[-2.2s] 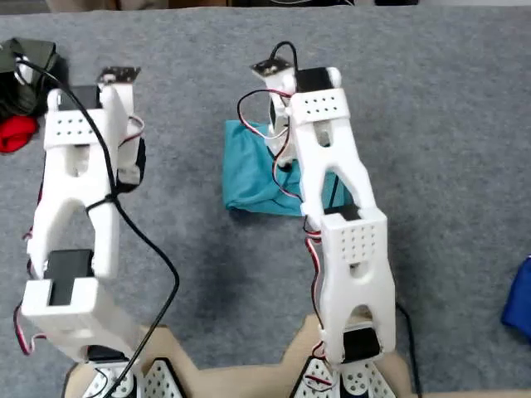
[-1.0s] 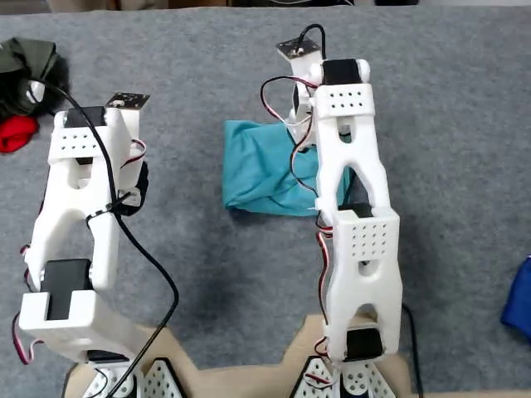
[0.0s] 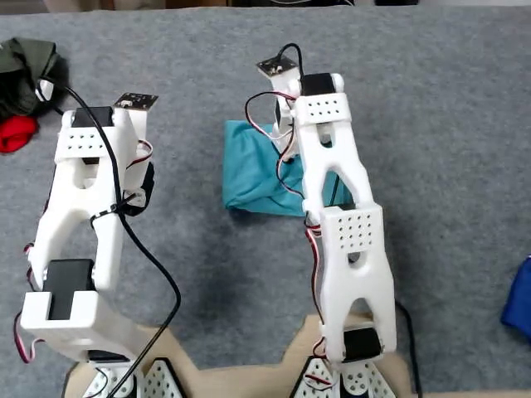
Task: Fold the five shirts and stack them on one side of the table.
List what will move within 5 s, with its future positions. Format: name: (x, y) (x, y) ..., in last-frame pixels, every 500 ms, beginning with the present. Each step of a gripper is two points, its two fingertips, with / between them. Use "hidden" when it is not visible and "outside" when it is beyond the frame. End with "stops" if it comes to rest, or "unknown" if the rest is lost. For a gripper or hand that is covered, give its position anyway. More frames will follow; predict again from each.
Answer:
left gripper: (134, 211)/(127, 210) (134, 211)/(127, 210) (133, 211)/(126, 210) (133, 211)/(125, 210) (133, 209)/(126, 208) (134, 206)/(126, 206) (139, 206)/(131, 206) (140, 206)/(133, 206) (142, 206)/(134, 205) (144, 205)/(136, 204) (148, 204)/(140, 203)
right gripper: (289, 163)/(296, 161) (301, 153)/(309, 151) (307, 158)/(315, 157) (321, 171)/(329, 169) (336, 194)/(344, 192) (341, 205)/(348, 202) (319, 175)/(326, 172) (313, 180)/(320, 178) (319, 184)/(326, 181) (326, 184)/(333, 181) (328, 165)/(336, 162)

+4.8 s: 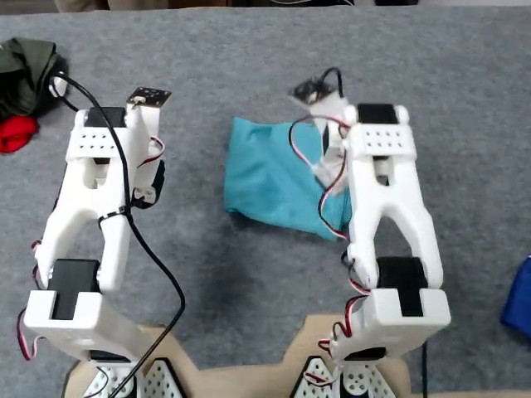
teal shirt: (291, 177) (291, 177) (291, 177) (291, 177) (291, 175) (287, 167) (284, 159) stops
left gripper: (145, 204)/(138, 203) (151, 204)/(144, 203) (151, 204)/(144, 203) (151, 204)/(144, 203) (151, 204)/(144, 203) (152, 204)/(145, 203) (153, 205)/(146, 203) (158, 205)/(151, 204) (181, 204)/(173, 201) (226, 198)/(219, 195) (228, 177)/(220, 174)
right gripper: (330, 184)/(338, 181) (325, 137)/(333, 133) (334, 135)/(342, 133) (327, 146)/(335, 144) (321, 153)/(328, 150) (317, 140)/(324, 136) (312, 127)/(320, 123) (312, 119)/(319, 115) (315, 125)/(322, 121) (317, 146)/(325, 143) (325, 130)/(333, 126)

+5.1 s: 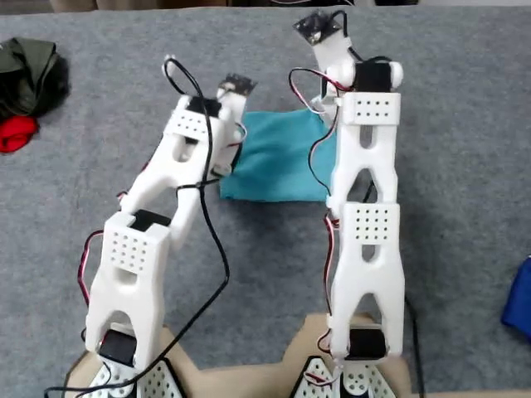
teal shirt: (283, 155) (283, 155) (283, 155) (283, 155) (283, 155) (283, 154) (283, 150) (302, 147) (374, 161) (488, 207) hidden
grey felt mat: (265, 199) (265, 199) (265, 199) (265, 199) (265, 199) (265, 197) (265, 190) (264, 185) stops
left gripper: (226, 172)/(218, 169) (225, 151)/(217, 149) (221, 167)/(213, 165) (195, 197)/(188, 193) (179, 193)/(172, 191) (176, 193)/(169, 190) (173, 192)/(166, 190) stops
right gripper: (327, 124)/(334, 121) (334, 137)/(343, 136) (343, 185)/(361, 186) (337, 179)/(355, 186) (320, 176)/(332, 189) (310, 168)/(320, 180) (316, 164)/(323, 174) (342, 160)/(345, 167) (418, 168)/(421, 175) (529, 216)/(529, 224) outside

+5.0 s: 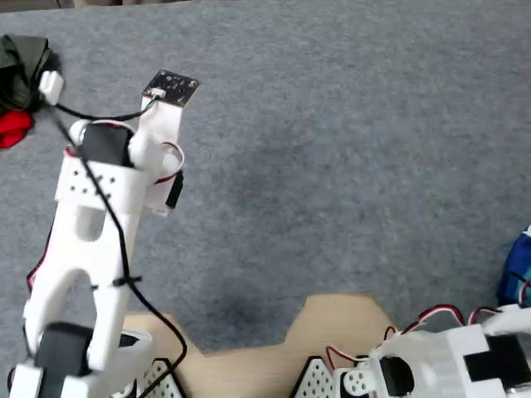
grey felt mat: (264, 185) (264, 185) (264, 185) (264, 185) (264, 186) (266, 189) (268, 192) (267, 200) stops
left gripper: (171, 189)/(163, 187) (164, 201)/(156, 198) (156, 197)/(149, 195) (144, 192)/(137, 191) (150, 203)/(142, 203) (160, 230)/(153, 229) (171, 258)/(163, 255) (166, 269)/(158, 266) (164, 273)/(157, 270) (141, 222)/(134, 222) (126, 227)/(119, 228)
right gripper: outside outside outside (478, 162)/(485, 166) (399, 153)/(406, 156) (418, 180)/(425, 183) (436, 206)/(443, 211) (444, 231)/(451, 236) (448, 231)/(455, 235) (438, 211)/(446, 210) (398, 248)/(406, 246)

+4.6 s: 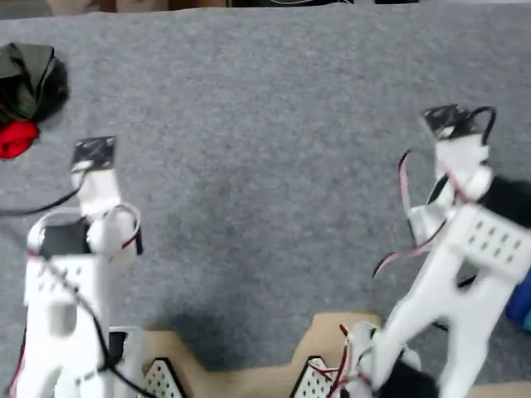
grey felt mat: (267, 200) (267, 200) (267, 200) (267, 200) (269, 208) (270, 215) stops
left gripper: (129, 220)/(121, 221) (126, 229)/(118, 230) (126, 229)/(118, 229) (124, 232)/(117, 232) (124, 233)/(116, 233) (124, 233)/(116, 233) (101, 228)/(93, 229) outside outside outside outside
right gripper: (429, 213)/(437, 212) (390, 257)/(398, 254) (376, 275)/(383, 272) (374, 277)/(382, 274) (374, 277)/(382, 274) (374, 277)/(382, 274) (374, 277)/(382, 274) (371, 276)/(379, 274) stops

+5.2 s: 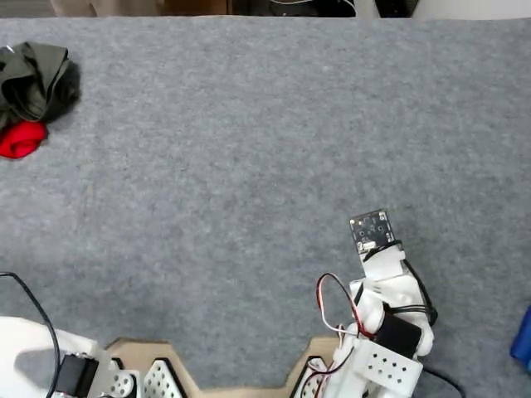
white shirt: hidden hidden (58, 170) (217, 192) (232, 232) (241, 233) stops
left gripper: outside outside (64, 127)/(56, 129) (234, 170)/(226, 167) (270, 186)/(212, 162) (119, 149)/(51, 148) (33, 207)/(0, 220) outside outside outside outside
right gripper: (369, 276)/(377, 274) (369, 276)/(377, 274) (375, 264)/(395, 258) (395, 262)/(445, 249) (394, 259)/(441, 245) (368, 217)/(409, 194) (293, 174)/(335, 153) (183, 186)/(220, 159) (144, 228)/(175, 201) (151, 237)/(179, 210) (158, 245)/(183, 220)

